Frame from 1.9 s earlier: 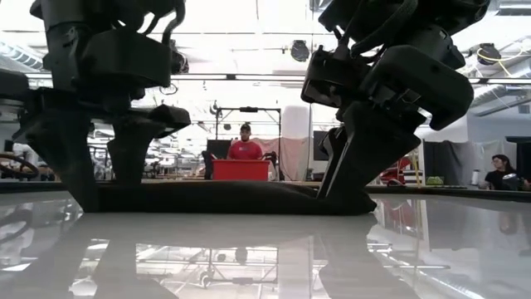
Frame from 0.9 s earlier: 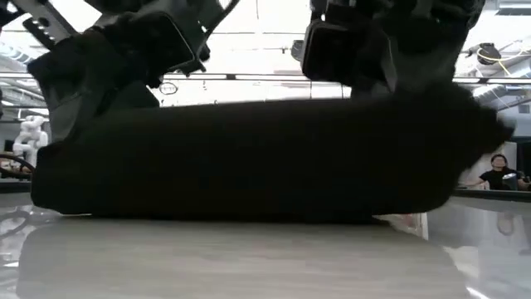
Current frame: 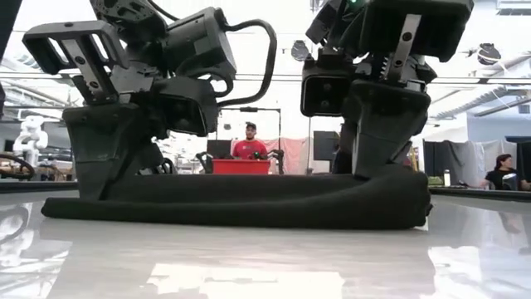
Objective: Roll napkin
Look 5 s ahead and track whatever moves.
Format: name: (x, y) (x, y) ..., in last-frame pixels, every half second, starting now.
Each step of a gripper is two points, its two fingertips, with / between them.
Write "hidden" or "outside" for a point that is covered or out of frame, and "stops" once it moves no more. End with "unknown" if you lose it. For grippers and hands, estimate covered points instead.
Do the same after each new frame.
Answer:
black cloth napkin: (241, 199) (243, 195) (244, 193) (231, 202) (234, 197) (240, 190) (244, 193) (256, 193) (265, 196) (271, 188) (258, 184)
robot's left gripper: (87, 211)/(85, 209) (86, 214)/(84, 212) (87, 214)/(85, 212) (94, 210)/(92, 207) (139, 189)/(119, 169) (145, 132)/(108, 123) (142, 149)/(94, 153) (142, 185)/(91, 193) (111, 208)/(107, 208) (73, 170)/(71, 167) (59, 196)/(58, 194)
robot's right gripper: (368, 183)/(367, 184) (404, 120)/(379, 155) (415, 115)/(357, 144) (396, 214)/(355, 213) (385, 243)/(365, 238) (380, 246)/(379, 246) (383, 248)/(382, 248) (381, 248)/(380, 247) (401, 237)/(401, 237) (438, 214)/(438, 214) (408, 170)/(408, 171)

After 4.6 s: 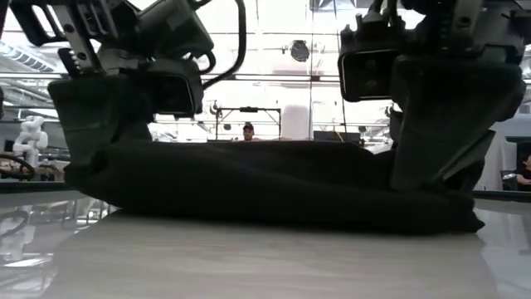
black cloth napkin: (272, 186) (254, 183) (236, 181) (231, 179) (241, 179) (241, 185) (234, 192) (227, 186) (228, 188) (228, 197) (227, 202)
robot's left gripper: (77, 171)/(75, 168) (56, 199)/(54, 197) (42, 196)/(41, 194) (56, 203)/(56, 201) (74, 194)/(74, 191) (84, 183)/(84, 180) (86, 184)/(86, 180) (86, 162)/(83, 150) (100, 148)/(75, 113) (151, 105)/(101, 81) (104, 203)/(35, 197)
robot's right gripper: (434, 213)/(434, 213) (401, 160)/(401, 161) (502, 203)/(500, 222) outside/(474, 57) (350, 40)/(325, 68) (339, 128)/(318, 140) (339, 178)/(322, 183) (343, 222)/(331, 225) (345, 224)/(335, 229) (341, 220)/(332, 227) (335, 216)/(331, 227)

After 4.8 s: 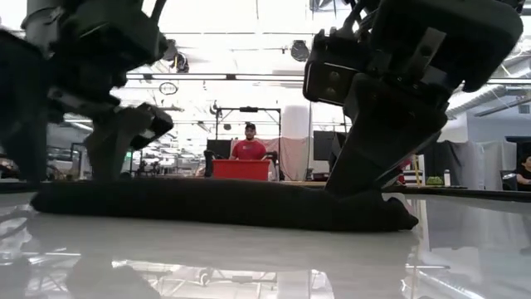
black cloth napkin: (226, 204) (228, 198) (231, 193) (236, 195) (241, 197) (249, 197) (261, 193) (259, 183) (253, 180) (247, 183) (246, 184)
robot's left gripper: (119, 181)/(56, 168) (106, 215)/(69, 214) (78, 215)/(73, 214) (92, 205)/(88, 203) (103, 211)/(95, 208) (167, 176)/(151, 174) (174, 94)/(160, 82) (161, 28)/(153, 11) (144, 62)/(139, 43) (144, 112)/(142, 94) (141, 124)/(140, 108)
robot's right gripper: (339, 218)/(333, 228) (335, 202)/(332, 218) (358, 91)/(340, 117) (359, 135)/(324, 160) (325, 222)/(321, 225) (326, 235)/(327, 237) (329, 191)/(328, 195) (362, 44)/(355, 58) (420, 18)/(411, 36) (426, 74)/(419, 92) (427, 79)/(420, 97)

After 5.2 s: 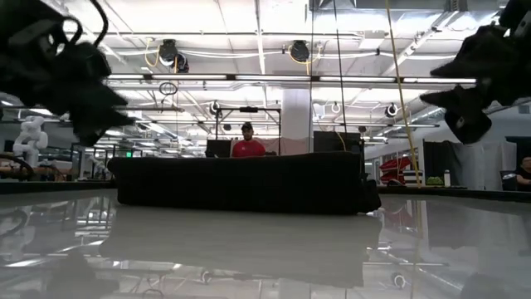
black cloth napkin: (246, 184) (246, 184) (247, 184) (251, 187) (234, 197) (242, 162) (276, 159) (310, 164) (334, 169) (340, 178) (337, 189)
robot's left gripper: (134, 121)/(127, 103) (155, 50)/(138, 31) (133, 102)/(96, 92) (157, 165)/(117, 173) (140, 196)/(117, 198) (55, 118)/(52, 116) (94, 131)/(94, 130) (131, 179)/(131, 178) (155, 189)/(155, 188) (164, 190)/(164, 190) (211, 157)/(210, 141)
robot's right gripper: (431, 80)/(422, 101) outside/(393, 16) (381, 26)/(358, 62) (341, 142)/(326, 146) (335, 220)/(331, 215) (380, 189)/(375, 193) (428, 103)/(420, 114) (464, 92)/(442, 123) outside/(425, 33) outside/(456, 65) outside/(497, 255)

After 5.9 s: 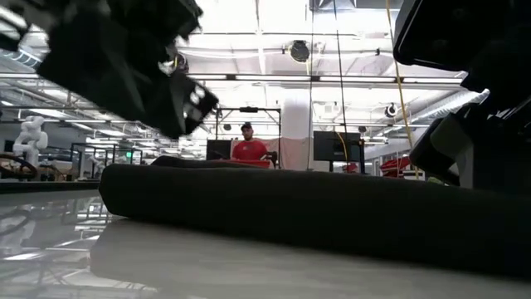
black cloth napkin: (332, 209) (336, 218) (353, 205) (353, 207) (313, 197) (290, 192) (286, 190) stops
robot's left gripper: (188, 120)/(150, 101) (183, 208)/(150, 195) (203, 201)/(177, 187) (220, 199)/(203, 187) (238, 140)/(232, 129) (213, 146)/(211, 135) (180, 109)/(175, 93) (150, 44)/(140, 26) (125, 29)/(119, 14) (129, 87)/(125, 71) (131, 106)/(130, 92)
robot's right gripper: outside/(481, 260) outside/(480, 251) (523, 14)/(428, 87) (376, 201)/(344, 208) (278, 206)/(288, 214) (251, 178)/(271, 191) (234, 133)/(251, 153) (287, 28)/(294, 45) outside/(381, 10) (404, 60)/(399, 80) (413, 104)/(408, 120)

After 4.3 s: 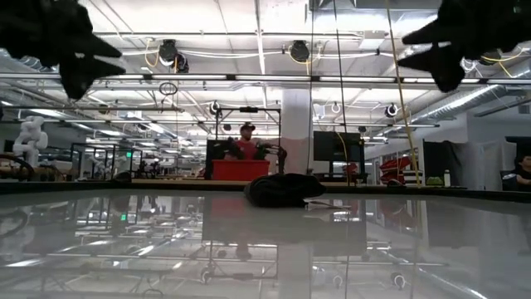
robot's left gripper: (126, 66)/(122, 50) (128, 108)/(126, 94) stops
robot's right gripper: (402, 38)/(396, 58) (410, 89)/(404, 107) (413, 104)/(408, 121) stops

